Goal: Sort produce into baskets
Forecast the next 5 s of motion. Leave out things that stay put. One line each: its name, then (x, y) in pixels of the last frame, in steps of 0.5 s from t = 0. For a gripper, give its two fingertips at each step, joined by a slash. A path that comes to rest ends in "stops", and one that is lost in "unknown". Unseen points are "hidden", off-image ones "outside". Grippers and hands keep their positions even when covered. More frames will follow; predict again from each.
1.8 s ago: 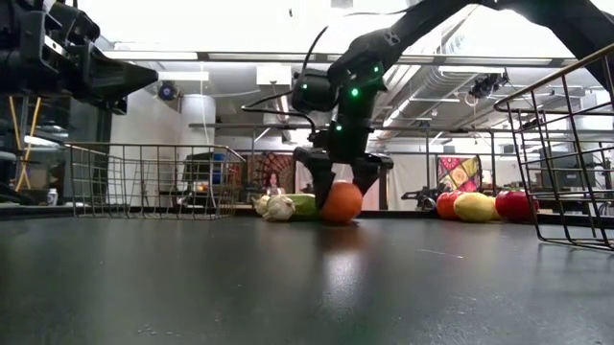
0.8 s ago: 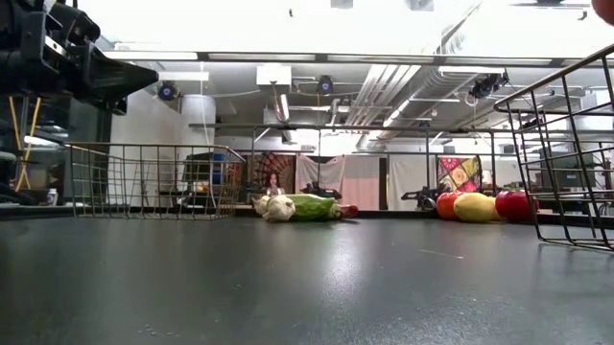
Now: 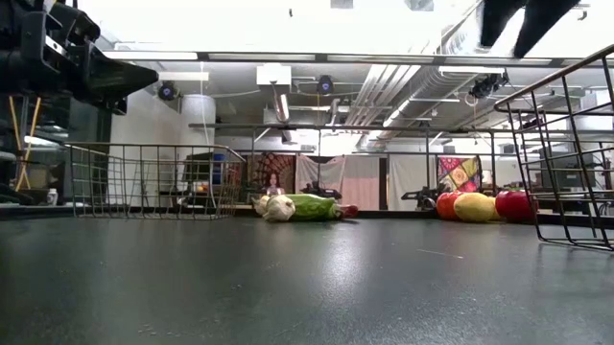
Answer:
pale yellow lemon: (474, 207) (474, 207) (474, 207) (474, 207) (474, 207) (474, 207) (474, 207) (468, 190) (461, 168) (454, 147) (496, 53)
right gripper: (485, 46)/(518, 57) (461, 117)/(500, 121) (438, 187)/(481, 185) (437, 186)/(482, 188) (451, 184)/(496, 189) (459, 193)/(501, 197) (458, 198)/(501, 202) (452, 188)/(492, 187) (445, 175)/(481, 168) (438, 162)/(470, 148) (476, 68)/(507, 66)

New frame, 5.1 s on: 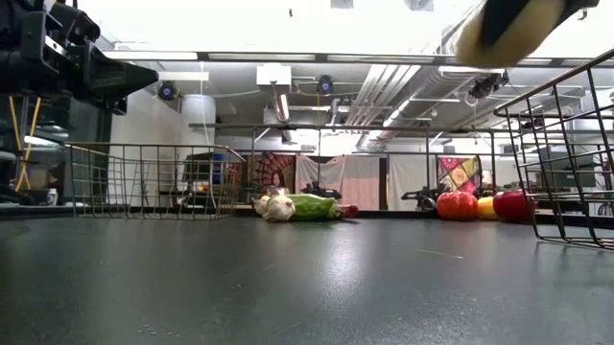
left gripper: (158, 74)/(156, 79) (158, 74)/(156, 79) (158, 74)/(156, 79) (158, 74)/(156, 79) (158, 74)/(156, 79) (158, 74)/(156, 79) (163, 67)/(161, 72) (184, 34)/(183, 38) (206, 0)/(204, 4) outside outside
right gripper: (486, 45)/(516, 46) outside outside outside outside outside (245, 101)/(284, 130) (326, 94)/(344, 126) (406, 87)/(405, 122) (431, 42)/(453, 63) (400, 48)/(427, 77)

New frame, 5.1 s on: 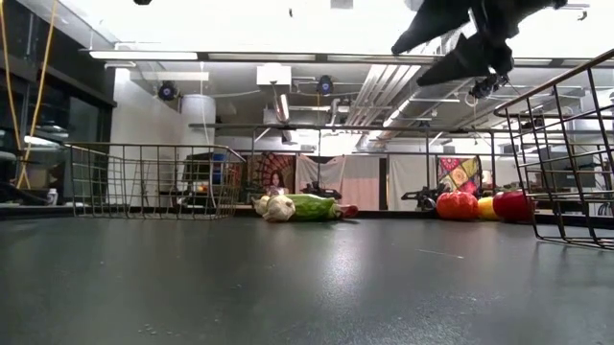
right gripper: (392, 52)/(418, 83) (389, 56)/(416, 86) (382, 64)/(412, 92) (376, 84)/(408, 108) (371, 91)/(404, 114) stops

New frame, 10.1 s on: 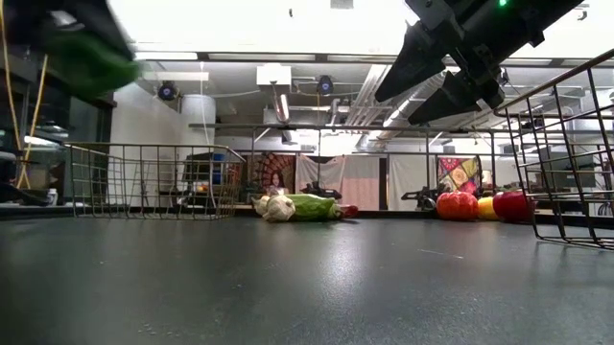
green bell pepper: (90, 63) (144, 79) (179, 98) (184, 97) (181, 100) (186, 127) (203, 192) stops
left gripper: (59, 59)/(132, 63) (127, 77)/(173, 90) (162, 97)/(203, 103) (167, 95)/(211, 100) (164, 97)/(206, 104) (171, 125)/(209, 133) (195, 131)/(226, 126) outside outside outside outside
right gripper: (375, 99)/(409, 122) (375, 98)/(410, 121) (378, 101)/(411, 121) (390, 101)/(415, 122) (391, 99)/(416, 120) (391, 98)/(416, 119) (388, 94)/(414, 115) stops

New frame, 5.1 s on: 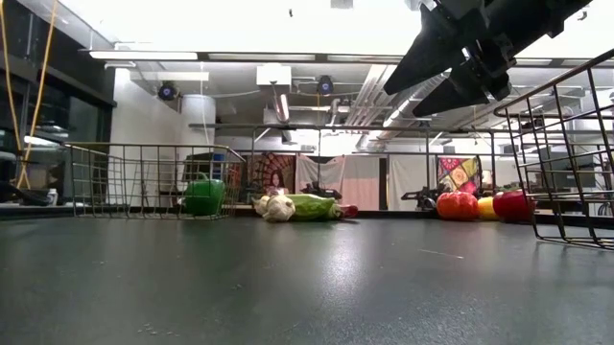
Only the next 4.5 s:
yellow-orange fruit: hidden hidden hidden hidden (282, 4) hidden (513, 6) (538, 22) (570, 44) hidden
left gripper: outside outside outside outside outside outside (508, 10)/(556, 0) (531, 29)/(580, 4) (553, 62)/(604, 14) (511, 96)/(566, 38)
right gripper: (385, 92)/(413, 114) (385, 92)/(413, 114) (385, 92)/(413, 114) (385, 75)/(412, 100) outside (381, 73)/(416, 87) (392, 65)/(416, 73) (405, 54)/(428, 59) (414, 46)/(444, 53) (418, 48)/(445, 56)

